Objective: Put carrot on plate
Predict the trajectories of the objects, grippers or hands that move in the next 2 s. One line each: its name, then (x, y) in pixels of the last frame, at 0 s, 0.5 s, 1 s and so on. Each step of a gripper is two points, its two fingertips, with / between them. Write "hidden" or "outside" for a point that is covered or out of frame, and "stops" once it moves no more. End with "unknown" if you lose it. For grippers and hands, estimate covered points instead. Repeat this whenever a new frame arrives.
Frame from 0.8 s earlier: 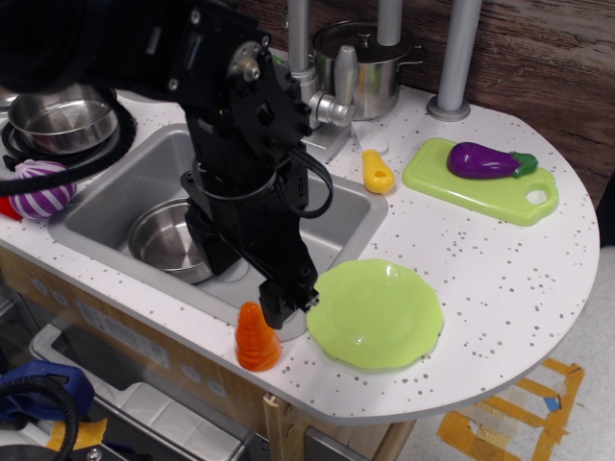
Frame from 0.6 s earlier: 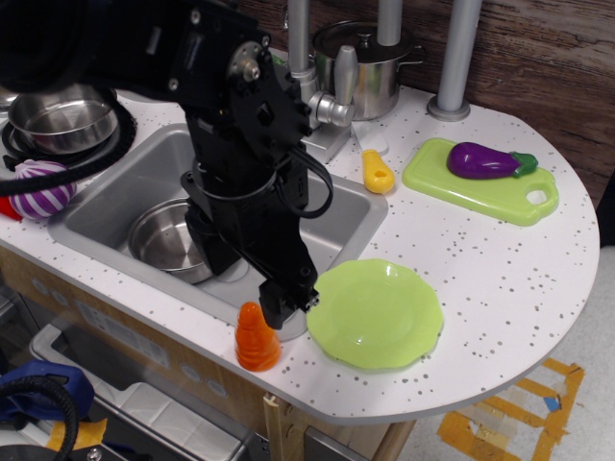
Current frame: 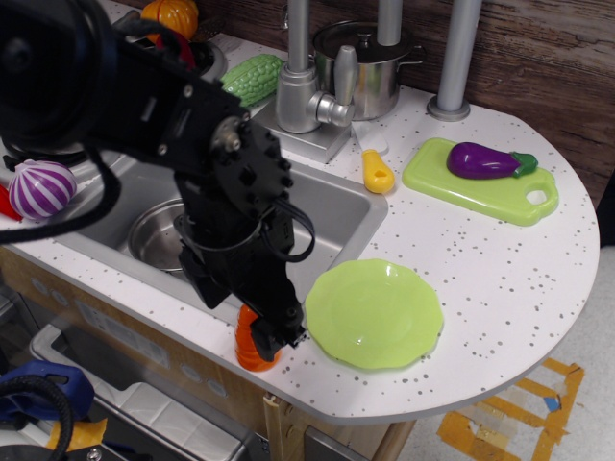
orange toy carrot: (257, 339) (255, 340) (263, 324) (313, 280) (368, 263)
black robot gripper: (214, 305)/(266, 356) (226, 318)/(264, 353) (242, 309)/(272, 336) (293, 266)/(326, 293) (347, 248)/(381, 275)

